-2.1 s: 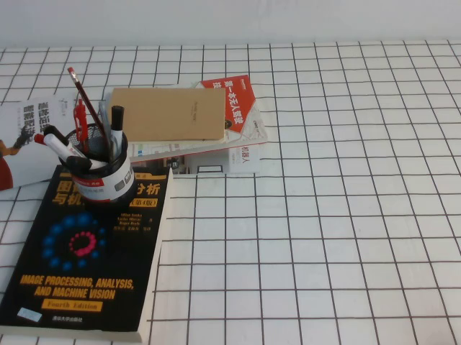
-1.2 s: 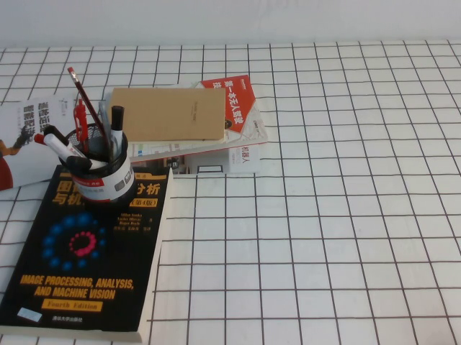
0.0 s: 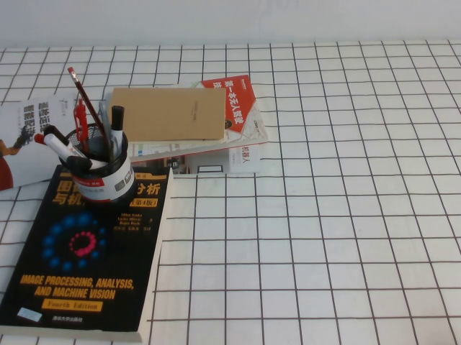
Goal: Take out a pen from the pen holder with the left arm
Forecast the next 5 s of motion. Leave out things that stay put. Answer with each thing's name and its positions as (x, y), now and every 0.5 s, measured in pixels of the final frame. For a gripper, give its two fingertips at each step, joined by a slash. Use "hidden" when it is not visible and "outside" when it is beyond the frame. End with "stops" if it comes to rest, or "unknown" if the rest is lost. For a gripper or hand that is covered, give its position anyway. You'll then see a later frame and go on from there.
black robot gripper: outside outside (32, 152)/(0, 147) (111, 217)/(88, 165) (88, 155)/(40, 151) (90, 171)/(48, 166) (65, 150)/(29, 147) (50, 120)/(13, 117) (83, 109)/(46, 100) (111, 102)/(75, 89) (113, 113)/(77, 100)

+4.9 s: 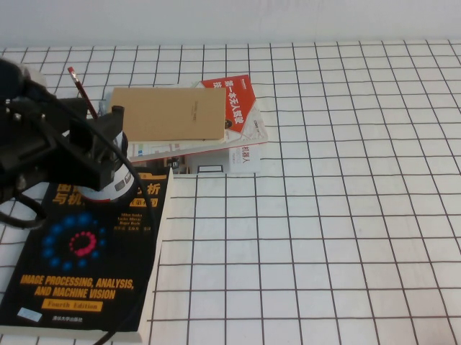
white marker pen: hidden hidden (76, 161) (76, 161) (76, 161) (68, 153) (60, 144) (75, 152) (125, 185) (175, 217) (188, 229)
black robot gripper: (120, 112)/(85, 99) (84, 115)/(47, 105) (52, 153)/(10, 148) (56, 160)/(4, 155) (68, 149)/(26, 142) (55, 133)/(23, 127) (42, 116)/(19, 112) (59, 117)/(43, 115) (122, 146)/(107, 143) (184, 174)/(171, 171) (200, 185)/(184, 182)

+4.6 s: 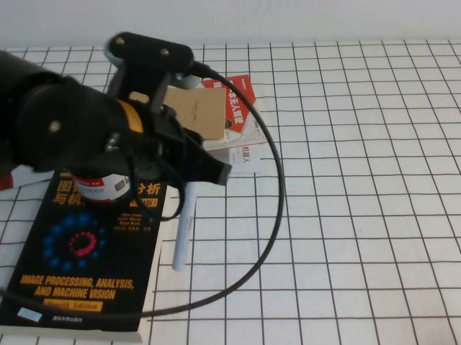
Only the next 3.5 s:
white marker pen: (185, 224) (189, 230) (193, 236) (196, 240) stops
black robot gripper: (197, 180)/(184, 177) (201, 186)/(184, 184) (206, 192)/(184, 191) (207, 168)/(183, 167) (176, 159)/(150, 157) (104, 239)/(75, 237) outside outside

